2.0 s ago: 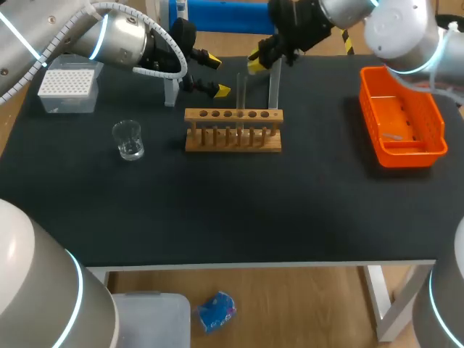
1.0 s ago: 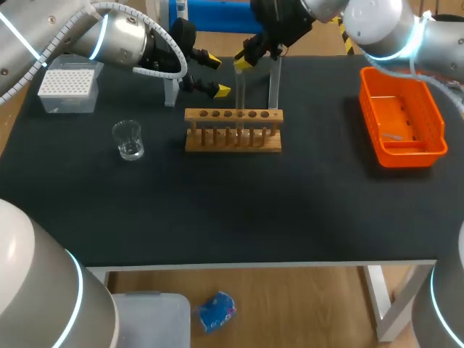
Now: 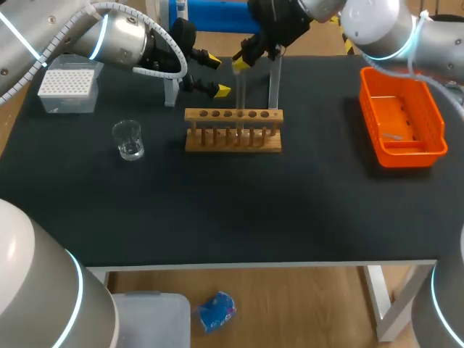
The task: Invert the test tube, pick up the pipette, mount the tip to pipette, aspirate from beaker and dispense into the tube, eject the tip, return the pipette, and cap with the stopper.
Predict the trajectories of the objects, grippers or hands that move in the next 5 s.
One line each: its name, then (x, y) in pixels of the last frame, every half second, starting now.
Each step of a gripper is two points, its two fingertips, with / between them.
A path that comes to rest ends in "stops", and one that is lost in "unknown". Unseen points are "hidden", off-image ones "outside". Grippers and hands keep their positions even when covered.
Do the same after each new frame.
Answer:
robot's right gripper: (232, 68)/(232, 63) (234, 68)/(234, 63) (235, 66)/(235, 61) (239, 72)/(239, 68) (238, 75)/(238, 70) (240, 73)/(239, 68) (238, 73)/(238, 68) (238, 71)/(238, 67) (238, 71)/(237, 66) (237, 72)/(237, 68) (238, 76)/(237, 72)

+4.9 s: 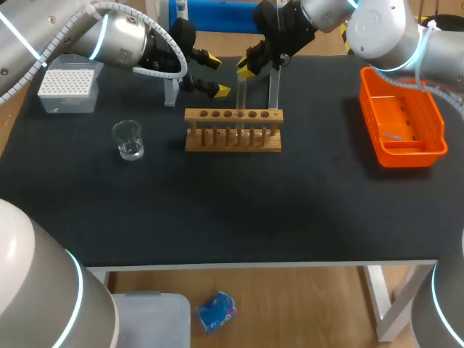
robot's right gripper: (238, 75)/(237, 71) (238, 77)/(238, 73) (239, 80)/(238, 76) (239, 82)/(239, 77) (240, 91)/(240, 67) (238, 74)/(238, 62) (237, 68)/(237, 68) (235, 68)/(235, 68) (233, 68)/(233, 68) (231, 70)/(231, 70) (230, 72)/(230, 72)

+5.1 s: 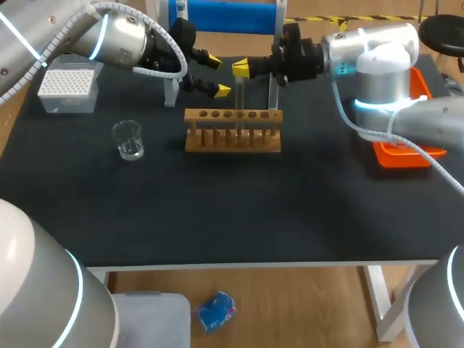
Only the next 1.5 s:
robot's right gripper: (230, 71)/(230, 71) (233, 65)/(233, 65) (250, 69)/(249, 62) (270, 88)/(273, 63)

